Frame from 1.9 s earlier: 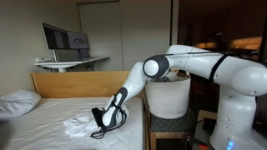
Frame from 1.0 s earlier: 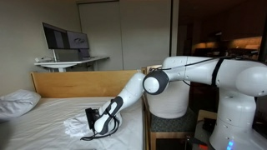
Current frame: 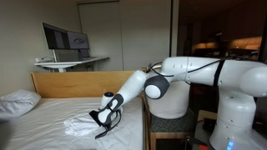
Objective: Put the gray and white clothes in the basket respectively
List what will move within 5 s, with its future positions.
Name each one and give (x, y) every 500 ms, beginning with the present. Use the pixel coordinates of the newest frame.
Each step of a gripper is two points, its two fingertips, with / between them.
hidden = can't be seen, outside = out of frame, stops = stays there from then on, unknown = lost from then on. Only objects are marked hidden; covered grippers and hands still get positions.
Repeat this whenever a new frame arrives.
white garment: (83, 125) (83, 125) (83, 125) (82, 124) (80, 120) (78, 110) (76, 91) (81, 67) (98, 46) (126, 38) (127, 41)
gripper: (105, 129)/(99, 122) (102, 128)/(97, 123) (99, 125)/(97, 123) (98, 124)/(98, 123) (91, 113)/(91, 112) (80, 94)/(80, 93) (74, 72)/(74, 71) (81, 45)/(82, 45) (102, 28)/(103, 27) (125, 21)/(126, 20) (124, 16)/(125, 15)

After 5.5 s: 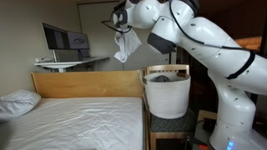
white garment: (127, 44) (122, 49) (125, 50) (136, 50) (150, 54) (161, 52) (163, 51) (165, 51) (168, 51) (170, 65) (171, 76)
gripper: (126, 26)/(127, 25) (123, 30)/(124, 29) (124, 31)/(125, 31) (138, 31)/(139, 31) (149, 38)/(150, 37) (162, 34)/(164, 33) (164, 32)/(166, 32) (165, 31)/(166, 31) (169, 31)/(170, 31) (169, 51)/(171, 51) (174, 69)/(175, 69)

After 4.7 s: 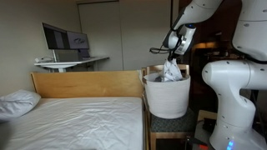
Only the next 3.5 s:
white garment: (171, 73) (171, 78) stops
gripper: (171, 61)/(172, 61) (173, 73)/(175, 72) (166, 71)/(171, 67) (160, 62)/(168, 57) (156, 54)/(164, 50) (145, 54)/(153, 52) (131, 64)/(138, 63) (122, 72)/(127, 73)

